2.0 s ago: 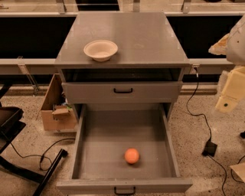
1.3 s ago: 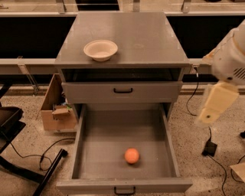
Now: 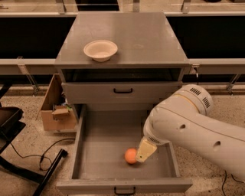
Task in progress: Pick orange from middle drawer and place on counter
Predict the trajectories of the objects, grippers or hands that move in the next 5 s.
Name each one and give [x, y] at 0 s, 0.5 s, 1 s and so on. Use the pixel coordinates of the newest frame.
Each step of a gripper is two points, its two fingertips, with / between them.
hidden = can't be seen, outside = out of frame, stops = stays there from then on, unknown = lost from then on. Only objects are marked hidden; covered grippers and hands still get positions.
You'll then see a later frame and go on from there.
orange: [132, 156] [132, 156] [132, 156] [132, 156] [132, 156] [132, 156] [132, 156] [127, 159] [126, 160] [125, 160] [127, 158]
robot gripper: [139, 161]/[146, 126] [137, 163]/[144, 130] [129, 170]/[136, 140] [127, 172]/[134, 145] [126, 174]/[132, 149] [122, 173]/[129, 149] [119, 173]/[127, 151] [120, 169]/[125, 155] [119, 168]/[124, 156] [119, 168]/[124, 156] [120, 167]/[125, 154]

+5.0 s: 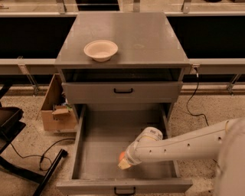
orange: [127, 158] [132, 142] [142, 123] [141, 105] [140, 88] [143, 78] [145, 69] [148, 49] [155, 19] [156, 13] [149, 15]
robot gripper: [120, 167]/[125, 154] [124, 151]/[130, 137] [133, 132]/[140, 117] [132, 114]/[139, 99] [132, 97]/[139, 82] [135, 87]/[141, 73] [138, 76]/[144, 64] [140, 57]/[147, 45] [146, 26]/[153, 15] [145, 19]/[153, 8] [139, 21]/[146, 11]

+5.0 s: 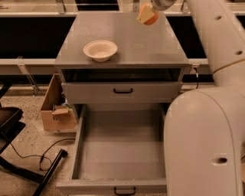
orange: [149, 15] [142, 19] [135, 26] [129, 31] [125, 32] [124, 31] [123, 31] [122, 31] [121, 31] stops
robot gripper: [139, 21]/[146, 11] [133, 24]/[140, 15] [127, 31]/[133, 22] [121, 34]/[127, 26] [118, 36]/[123, 27] [116, 36]/[121, 27] [115, 36]/[121, 27] [115, 36]/[120, 26] [108, 40]/[117, 23] [109, 39]/[118, 23] [114, 33]/[123, 17]

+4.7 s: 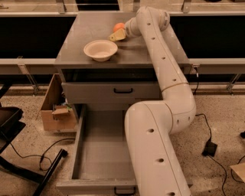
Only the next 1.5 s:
robot gripper: [109, 39]/[119, 23] [117, 30]/[125, 14] [130, 24]/[138, 8] [147, 19]/[154, 3]

